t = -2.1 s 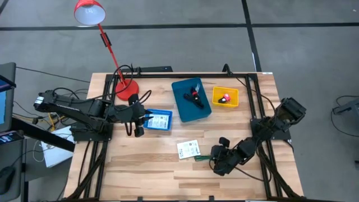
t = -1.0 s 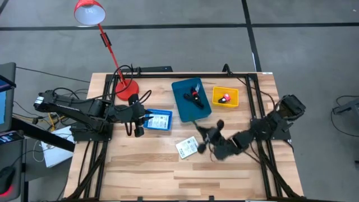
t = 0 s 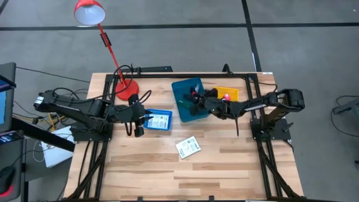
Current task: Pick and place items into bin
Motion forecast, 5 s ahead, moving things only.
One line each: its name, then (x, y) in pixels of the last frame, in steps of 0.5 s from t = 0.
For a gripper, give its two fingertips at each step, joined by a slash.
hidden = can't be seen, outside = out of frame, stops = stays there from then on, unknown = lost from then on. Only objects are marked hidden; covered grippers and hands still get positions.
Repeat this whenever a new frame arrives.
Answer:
robot's left gripper: (153, 113)/(153, 116) (153, 113)/(153, 116) (153, 113)/(153, 116) (153, 113)/(153, 116) (156, 109)/(157, 112) (171, 103)/(173, 106) (182, 147)/(182, 151) (176, 150)/(177, 153) (171, 150)/(172, 153) stops
robot's right gripper: (191, 96)/(194, 93) (189, 113)/(192, 109) (201, 136)/(203, 132) (204, 144)/(205, 140) (208, 149)/(209, 144) (211, 144)/(212, 140) (210, 145)/(211, 141) (207, 141)/(209, 137) (204, 145)/(205, 141) (203, 142)/(204, 137) (202, 143)/(203, 139)

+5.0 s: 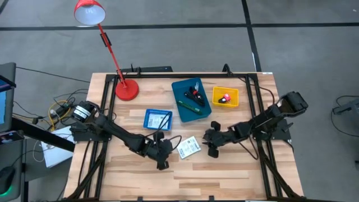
flat white box: (188, 147) (188, 147) (188, 147) (188, 147) (187, 147) (186, 148) (185, 155) (186, 159) (185, 159) (183, 158) (182, 156)
robot's right gripper: (202, 143)/(203, 139) (202, 143)/(203, 139) (200, 145)/(200, 140) (200, 145)/(200, 141) (201, 142)/(202, 138) (198, 144)/(199, 140) (196, 157)/(196, 153) (198, 170)/(197, 166) (196, 170)/(195, 165) (190, 166)/(189, 161) (189, 161)/(188, 157)

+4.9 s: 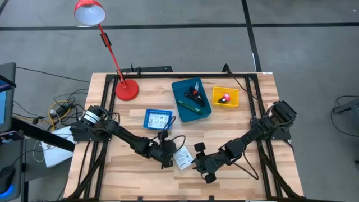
flat white box: (182, 157) (181, 154) (180, 152) (180, 152) (180, 152) (180, 152) (180, 152) (180, 150) (179, 150) (186, 153) (192, 141)
robot's right gripper: (190, 162)/(189, 157) (187, 156)/(186, 152) (185, 152)/(184, 147) (185, 152)/(184, 148) (185, 153)/(184, 148) (185, 154)/(184, 148) (185, 153)/(184, 147) (184, 150)/(184, 144) (183, 146)/(183, 145) (187, 150)/(187, 150) (196, 139)/(196, 139)

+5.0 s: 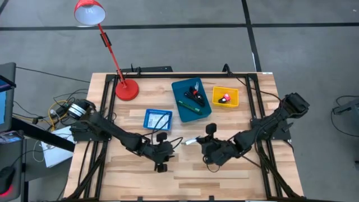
flat white box: (192, 141) (179, 122) (167, 113) (162, 117) stops
robot's left gripper: (175, 153)/(175, 156) (166, 155)/(166, 159) (163, 153)/(162, 158) (162, 153)/(162, 157) (162, 153)/(162, 157) (163, 144)/(163, 148) (160, 142)/(160, 146) (162, 129)/(160, 133) (167, 114)/(166, 118) (157, 111)/(157, 115) (147, 106)/(147, 110)
robot's right gripper: (196, 139)/(196, 139) (185, 121)/(185, 121) (170, 111)/(170, 111) (164, 115)/(164, 115) (165, 115)/(165, 113) (168, 118)/(168, 115) (203, 119)/(202, 116) (228, 117)/(229, 114) (230, 121)/(231, 119) (241, 124)/(240, 121) (268, 108)/(266, 106)

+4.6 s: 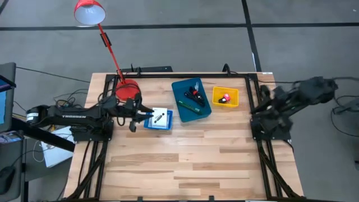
robot's left gripper: (155, 111)/(154, 115) (146, 106)/(146, 109) (145, 109)/(145, 112) (145, 111)/(145, 115) (145, 112)/(145, 115) (144, 111)/(145, 114) (144, 114)/(145, 117) stops
robot's right gripper: (249, 118)/(248, 115) (268, 110)/(266, 107) (252, 117)/(250, 114) (240, 131)/(239, 128) (233, 136)/(231, 134) (230, 138)/(229, 136) stops

